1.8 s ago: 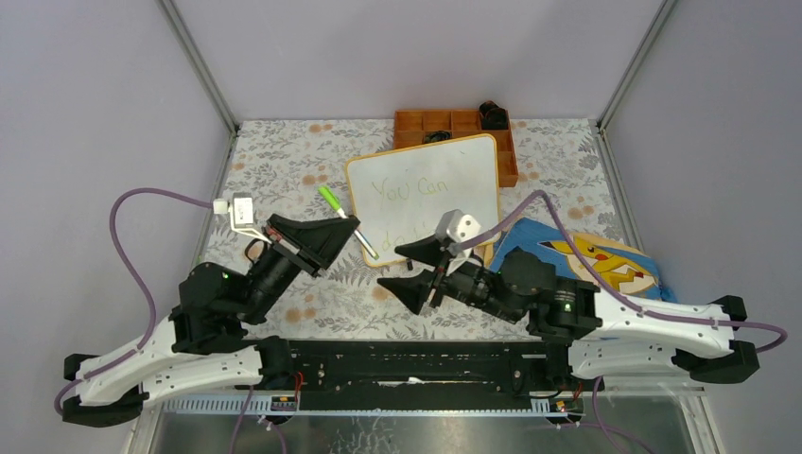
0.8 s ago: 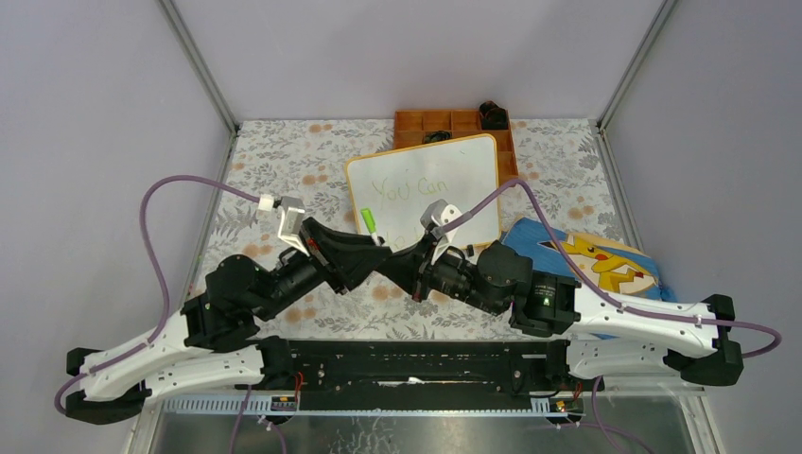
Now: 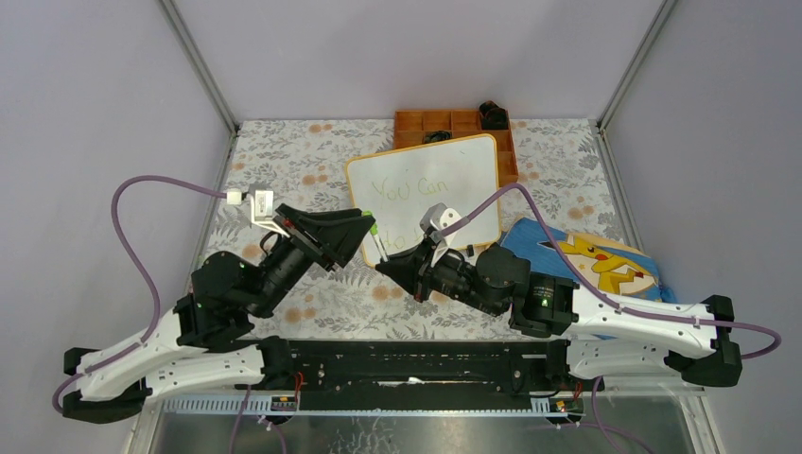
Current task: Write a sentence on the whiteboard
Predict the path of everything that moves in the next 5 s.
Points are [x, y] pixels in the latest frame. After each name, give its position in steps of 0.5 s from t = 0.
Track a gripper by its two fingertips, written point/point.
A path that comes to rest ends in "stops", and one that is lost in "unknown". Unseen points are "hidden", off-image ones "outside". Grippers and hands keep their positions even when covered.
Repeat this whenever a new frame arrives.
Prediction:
white marker with green cap: [378, 240] [381, 240] [384, 241] [384, 241] [383, 243] [382, 244] [381, 245] [350, 248] [326, 254] [310, 260] [315, 262]
robot's left gripper: [364, 213]/[375, 217] [378, 218]/[378, 218] [382, 222]/[385, 223] [373, 230]/[383, 233] [398, 244]/[404, 247] [388, 245]/[397, 248] [394, 248]/[395, 248] [356, 244]/[356, 244] [338, 250]/[338, 250] [311, 258]/[311, 258] [317, 260]/[317, 260]
robot's right gripper: [379, 261]/[379, 260] [381, 260]/[381, 260] [388, 262]/[388, 261] [383, 261]/[384, 260] [382, 264]/[382, 264] [385, 265]/[385, 264] [385, 267]/[386, 267] [392, 278]/[417, 251] [402, 279]/[430, 254] [413, 277]/[442, 256] [424, 265]/[454, 250]

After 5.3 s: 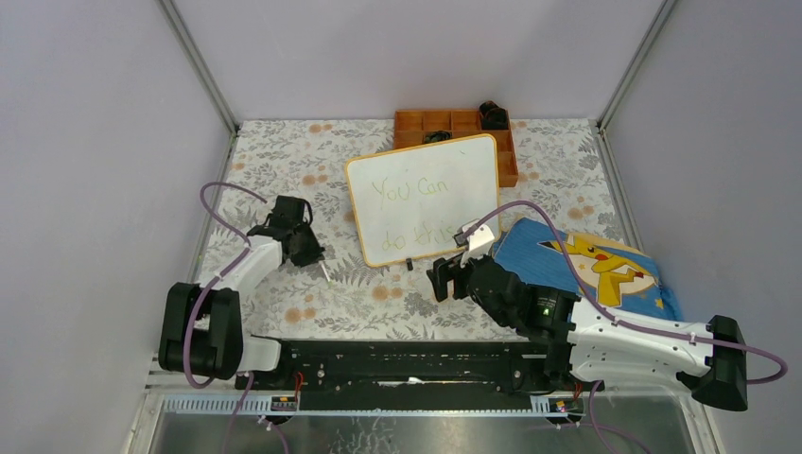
robot's left gripper: [321, 257]/[321, 257] [326, 260]/[326, 260] [328, 263]/[329, 263] [330, 265]/[332, 264] [330, 266]/[335, 263] [330, 266]/[336, 263] [325, 262]/[338, 256] [318, 241]/[332, 235] [311, 233]/[330, 225] [306, 230]/[332, 220] [313, 210]/[346, 203]
robot's right gripper: [428, 270]/[458, 256] [424, 276]/[453, 261] [419, 274]/[448, 259] [419, 273]/[448, 259] [420, 272]/[449, 258] [422, 272]/[451, 258] [422, 272]/[451, 259] [423, 258]/[457, 246] [437, 224]/[477, 223] [452, 211]/[491, 216] [482, 181]/[526, 185]

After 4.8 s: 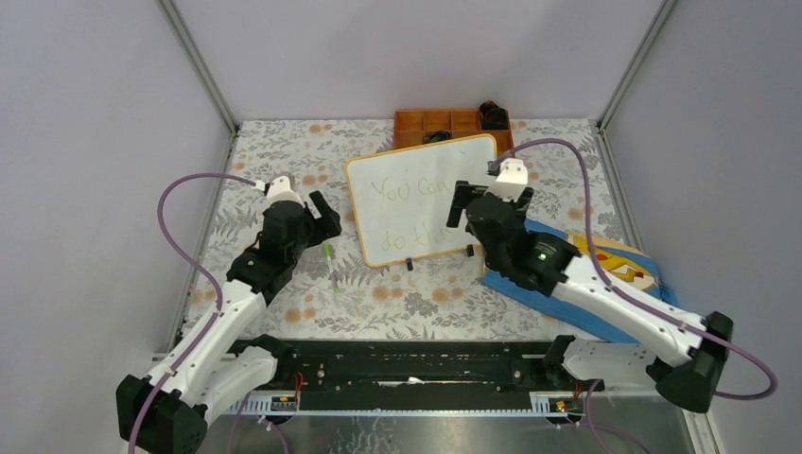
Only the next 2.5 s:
robot's left gripper: [308, 225]/[337, 215] [325, 161]/[364, 160] [304, 123]/[349, 121] [289, 114]/[334, 109] [286, 112]/[332, 107] unknown
robot's right gripper: [457, 200]/[498, 204] [500, 138]/[548, 145] [458, 125]/[508, 122] [545, 121]/[594, 115] [523, 136]/[573, 128] unknown

